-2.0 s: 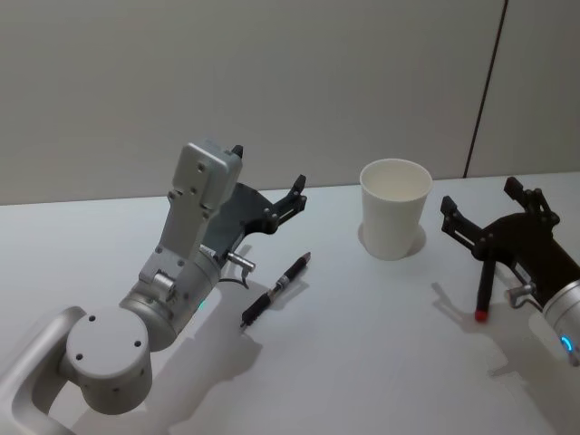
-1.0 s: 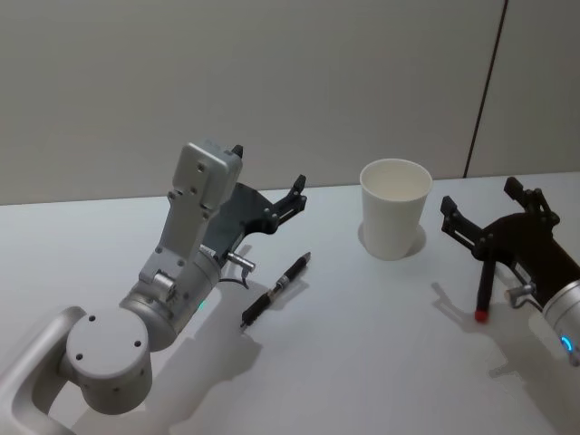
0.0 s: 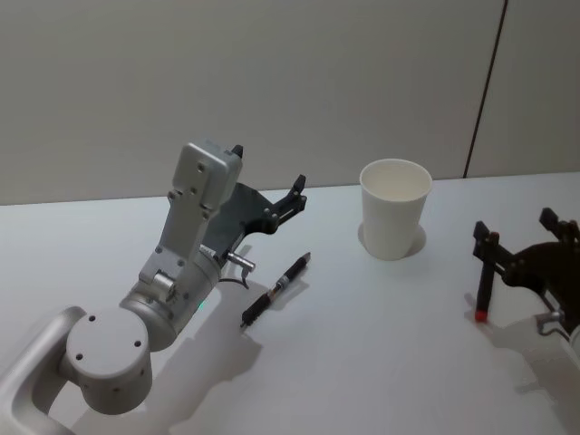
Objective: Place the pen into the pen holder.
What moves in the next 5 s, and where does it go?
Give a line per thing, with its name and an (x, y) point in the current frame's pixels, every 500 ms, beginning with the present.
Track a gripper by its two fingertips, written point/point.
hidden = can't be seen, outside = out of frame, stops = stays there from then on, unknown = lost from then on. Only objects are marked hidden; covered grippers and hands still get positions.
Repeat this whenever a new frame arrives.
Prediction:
robot's right gripper: (478, 226)/(541, 212) (489, 231)/(552, 223) (474, 241)/(534, 235) (459, 257)/(517, 253) (452, 259)/(510, 256) (456, 259)/(514, 256) (462, 258)/(520, 256) (457, 259)/(515, 255) (460, 261)/(518, 258) (467, 262)/(516, 259) (482, 262)/(503, 261)

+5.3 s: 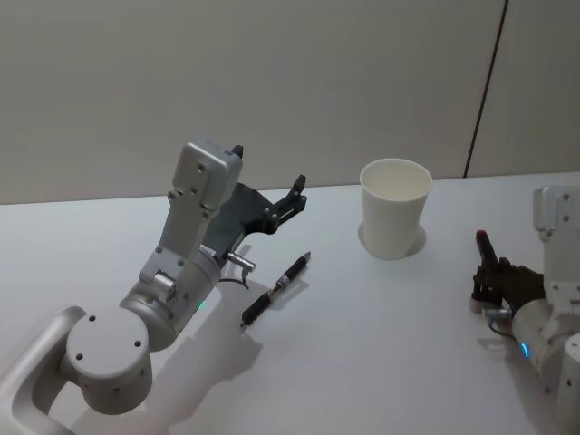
black marker with red ends: (493, 273) (491, 252) (490, 194) (489, 137) (458, 112) (428, 92) (406, 96) (388, 104) (377, 114) (375, 121) (387, 187)
robot's right gripper: (487, 262)/(498, 262) (485, 244)/(496, 244) (488, 197)/(499, 196) (485, 138)/(497, 136) (453, 89)/(465, 85) (423, 94)/(434, 89) (400, 94)/(411, 89) (384, 107)/(394, 101) (373, 114)/(383, 109) (370, 121)/(379, 115) (358, 127)/(387, 111)

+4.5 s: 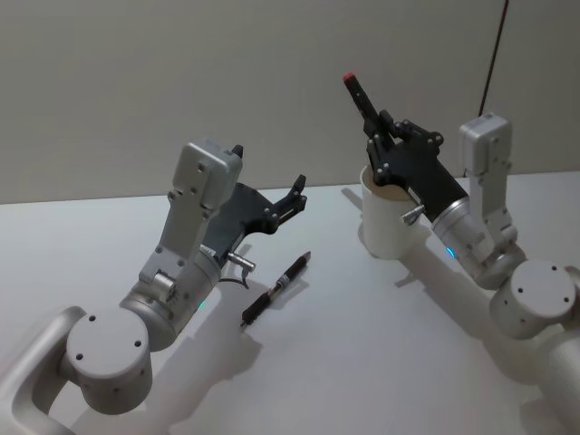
black marker with red ends: (375, 121) (387, 187) (382, 187) stops
robot's left gripper: (240, 152)/(299, 182) (240, 152)/(299, 182) (240, 152)/(299, 182) (240, 152)/(299, 182) (240, 152)/(299, 182) (240, 153)/(299, 182) (240, 152)/(299, 182) (240, 153)/(299, 182) (242, 157)/(299, 188) (228, 185)/(283, 218) (228, 226)/(279, 261)
robot's right gripper: (370, 121)/(379, 115) (358, 127)/(387, 111) (350, 132)/(400, 104) (394, 116)/(450, 95) (413, 124)/(471, 106) (433, 154)/(491, 136) (443, 187)/(504, 168) (446, 201)/(507, 182) stops

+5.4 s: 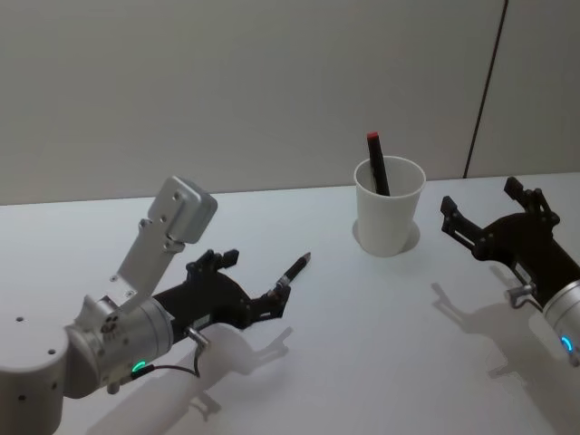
robot's left gripper: (235, 257)/(283, 293) (238, 281)/(286, 314) (235, 290)/(284, 320) (233, 296)/(282, 323) (233, 298)/(282, 323) (233, 300)/(283, 324) (237, 302)/(279, 323) (242, 305)/(280, 324) (257, 311)/(289, 330) (263, 314)/(290, 330) (265, 316)/(288, 330)

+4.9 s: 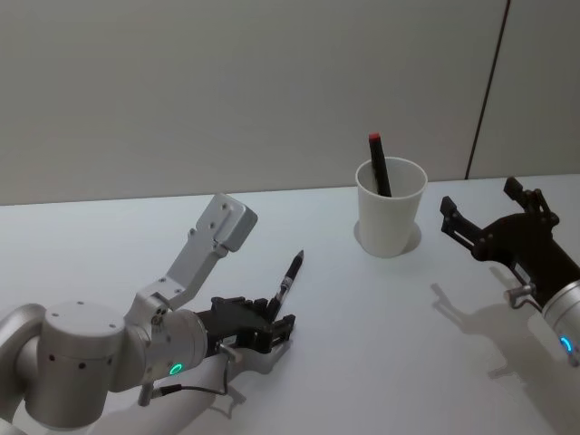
black pen with silver tip: (283, 292) (282, 293) (287, 294) (294, 296) (296, 298) (283, 282) (262, 252) (254, 202) (280, 164) (336, 148) (400, 152)
robot's left gripper: (265, 316)/(288, 330) (267, 317)/(286, 328) (269, 318)/(283, 327) (271, 319)/(281, 326) (271, 319)/(280, 325) (262, 307)/(272, 312) (240, 281)/(250, 286) (225, 234)/(235, 238) (250, 193)/(260, 197) (304, 180)/(314, 187) (370, 189)/(378, 197)

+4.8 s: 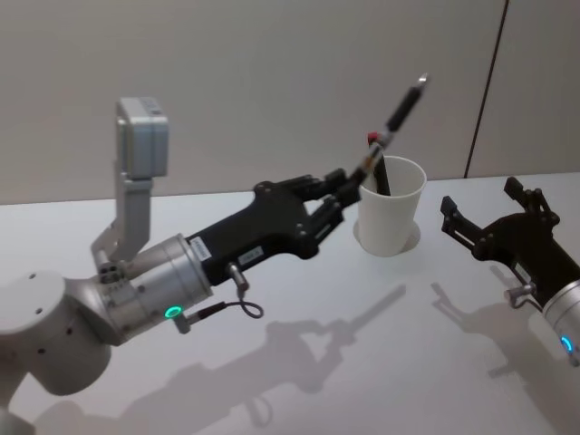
black pen with silver tip: (378, 149) (432, 158) (447, 163) (452, 165) stops
robot's left gripper: (347, 184)/(355, 191) (394, 194)/(401, 204) (409, 198)/(416, 208) (413, 199)/(420, 209) stops
robot's right gripper: (446, 201)/(507, 182) (446, 201)/(507, 182) (439, 206)/(498, 185) (446, 232)/(502, 209) (474, 258)/(530, 234) (514, 240)/(564, 225) (533, 192)/(570, 192) (515, 164)/(547, 175) (493, 141)/(526, 157) (466, 123)/(502, 141) (450, 119)/(488, 137)

